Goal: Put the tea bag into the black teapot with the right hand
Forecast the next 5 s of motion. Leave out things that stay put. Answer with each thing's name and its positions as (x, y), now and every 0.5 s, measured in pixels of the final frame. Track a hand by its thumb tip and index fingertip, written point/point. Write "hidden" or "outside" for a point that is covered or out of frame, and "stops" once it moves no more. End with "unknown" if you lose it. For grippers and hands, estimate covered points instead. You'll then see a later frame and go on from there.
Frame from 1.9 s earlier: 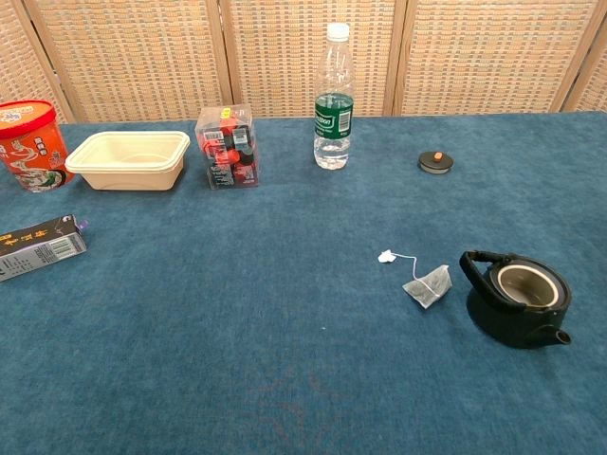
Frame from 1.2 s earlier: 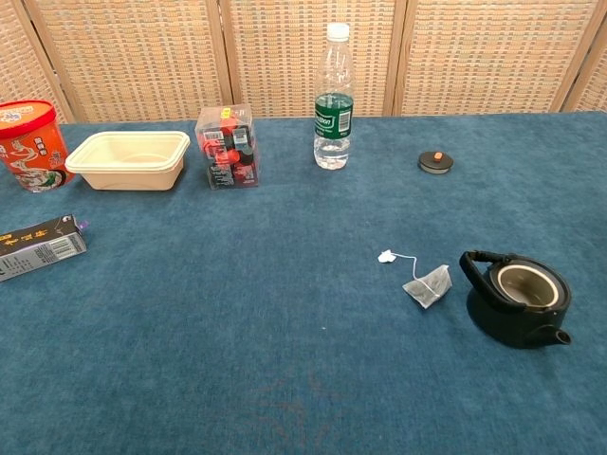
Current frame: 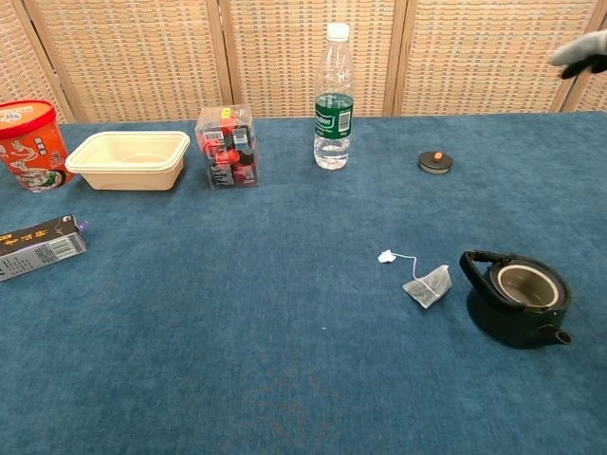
right robot hand: (605, 152)/(550, 62) (472, 181)/(401, 95) (432, 201)/(388, 152) (412, 223)/(385, 193) (405, 239)/(382, 214) (389, 247)/(373, 229) (386, 255)/(373, 238) (388, 260)/(376, 246) (390, 261)/(379, 248) (392, 259)/(382, 246) (394, 257)/(384, 245)

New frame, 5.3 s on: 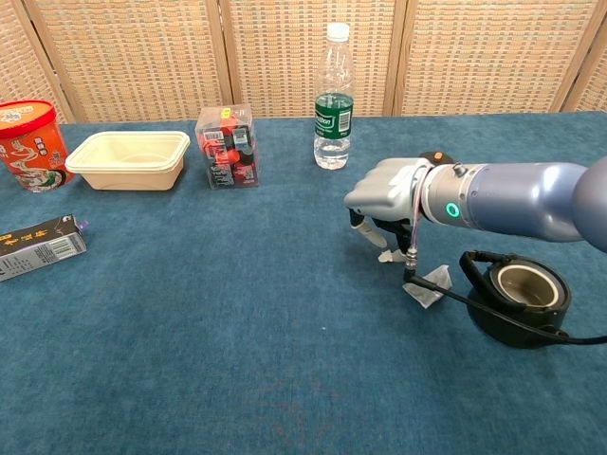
white tea bag with string: (427, 285) (427, 285) (427, 285) (427, 285) (427, 285) (427, 285) (427, 285) (427, 285) (428, 285) (430, 279) (437, 259)
right robot hand: (394, 258)/(384, 246) (394, 260)/(382, 247) (393, 261)/(380, 249) (391, 264)/(379, 253) (390, 262)/(381, 252) (386, 258)/(383, 251) (383, 253)/(385, 250) (386, 240)/(388, 236) (404, 209)/(405, 205) (430, 174)/(432, 170) (460, 140)/(462, 135)

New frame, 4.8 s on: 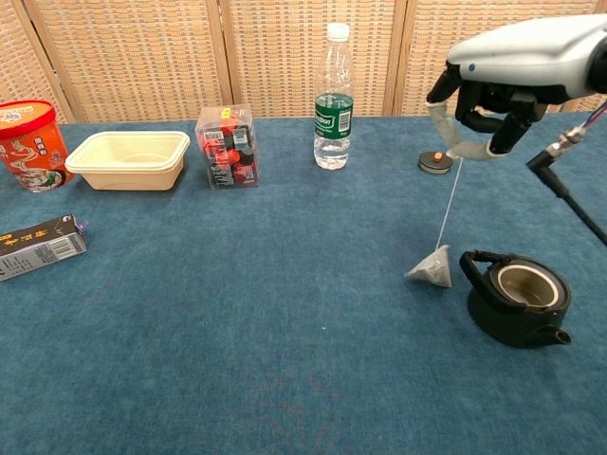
white tea bag with string: (433, 267) (445, 243) (473, 224) (504, 227) (519, 228) (542, 235) (547, 246) (581, 272) (569, 266) (551, 272) (528, 279)
right robot hand: (452, 150)/(454, 145) (474, 120)/(476, 115) (514, 98)/(514, 93) (551, 85)/(551, 80) (585, 88)/(587, 82) (605, 99)/(605, 89) (605, 131)/(605, 121) outside (605, 131)/(605, 119) (605, 139)/(605, 132) (580, 168)/(579, 162)

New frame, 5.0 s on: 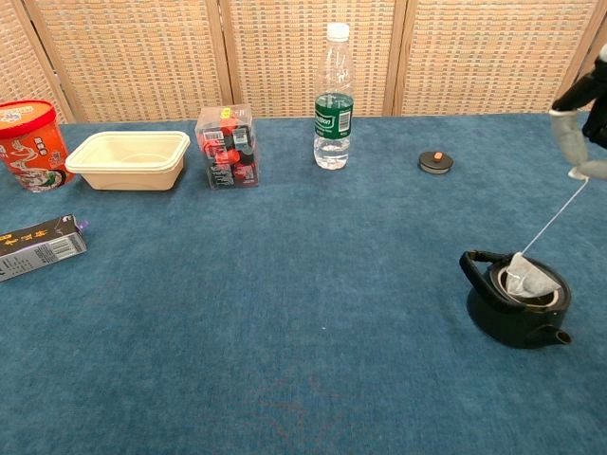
white tea bag with string: (528, 279) (528, 278) (526, 279) (526, 279) (526, 279) (525, 279) (521, 282) (516, 287) stops
right robot hand: (580, 168)/(579, 162) (573, 192)/(555, 191) (561, 204)/(504, 173) (567, 213)/(530, 225) (580, 250)/(549, 267) (574, 267)/(543, 282) (563, 274)/(531, 289) (561, 284)/(529, 298) (567, 267)/(532, 282) (561, 273)/(526, 287) (560, 281)/(526, 294)

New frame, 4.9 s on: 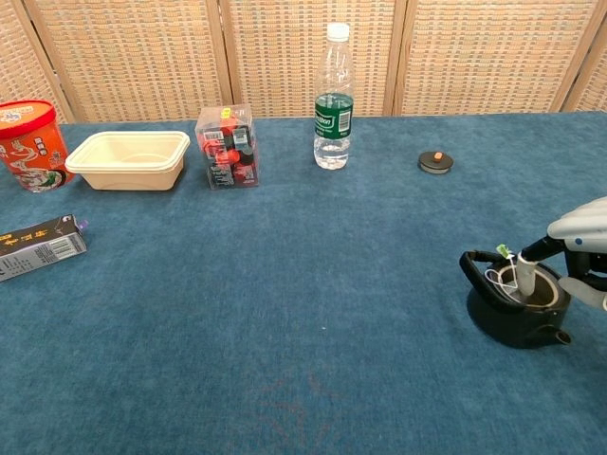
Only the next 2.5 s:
right robot hand: (560, 281)/(526, 294) (560, 283)/(526, 297) (566, 213)/(525, 227) (577, 172)/(530, 169) (593, 149)/(548, 120) (605, 152)/(571, 99)

